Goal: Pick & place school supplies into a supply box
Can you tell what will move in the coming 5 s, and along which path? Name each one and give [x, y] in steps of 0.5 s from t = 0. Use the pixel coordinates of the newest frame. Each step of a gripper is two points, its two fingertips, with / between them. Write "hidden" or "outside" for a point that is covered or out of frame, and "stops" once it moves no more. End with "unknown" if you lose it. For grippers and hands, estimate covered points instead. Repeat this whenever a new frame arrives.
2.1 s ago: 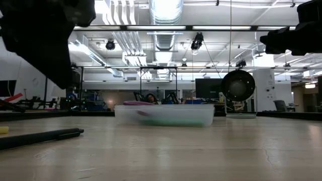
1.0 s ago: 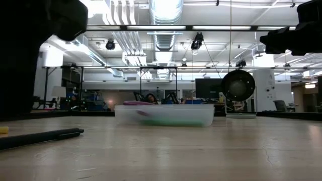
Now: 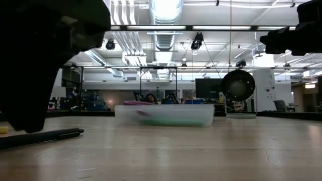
black pen: [29, 139] [29, 139] [34, 139] [56, 119] [90, 102] [124, 86] [151, 76] [153, 96] [157, 110] [159, 119] [159, 119]
robot's left gripper: [28, 131]/[37, 133] [22, 153]/[31, 155] [25, 151]/[25, 151] [70, 121]/[70, 121] [120, 87]/[120, 87] [138, 78]/[138, 79] [155, 73]/[155, 74] [162, 81]/[162, 81] [163, 79]/[163, 82] [163, 79]/[163, 82] [160, 75]/[161, 78]

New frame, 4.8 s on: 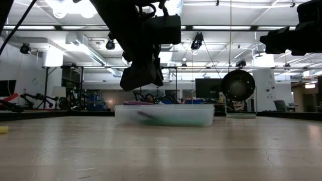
yellow marker: [2, 130] [2, 130] [2, 130] [2, 130] [2, 130] [2, 130] [2, 130] [2, 130] [2, 130] [7, 114] [33, 102]
robot's left gripper: [163, 79]/[162, 82] [147, 82]/[148, 85] [112, 92]/[114, 93] [58, 101]/[59, 101] [16, 111]/[17, 112] outside outside outside outside [20, 115]/[20, 115] [72, 95]/[72, 95]

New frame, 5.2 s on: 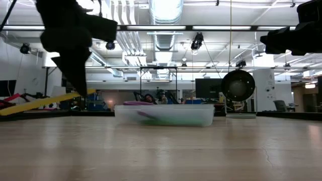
yellow marker: [48, 102] [106, 92] [143, 82] [159, 85] [163, 90] [162, 99] [162, 109] [162, 114] stops
robot's left gripper: [87, 95]/[87, 95] [138, 85]/[138, 85] [167, 75]/[167, 75] [180, 78]/[180, 79] [182, 81]/[182, 83] [181, 80]/[181, 83] [185, 71]/[186, 74] [192, 88]/[191, 90] [162, 58]/[161, 58] [117, 38]/[115, 37] [94, 19]/[91, 17]

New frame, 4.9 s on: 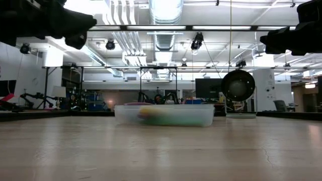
robot's left gripper: [96, 21]/[94, 19] [87, 10]/[85, 7] [77, 7]/[75, 4] [68, 2]/outside [67, 7]/[64, 4] [69, 36]/[66, 35] [69, 43]/[66, 42] [71, 53]/[67, 52] [71, 65]/[68, 64] [70, 76]/[67, 76] [69, 83]/[66, 83]

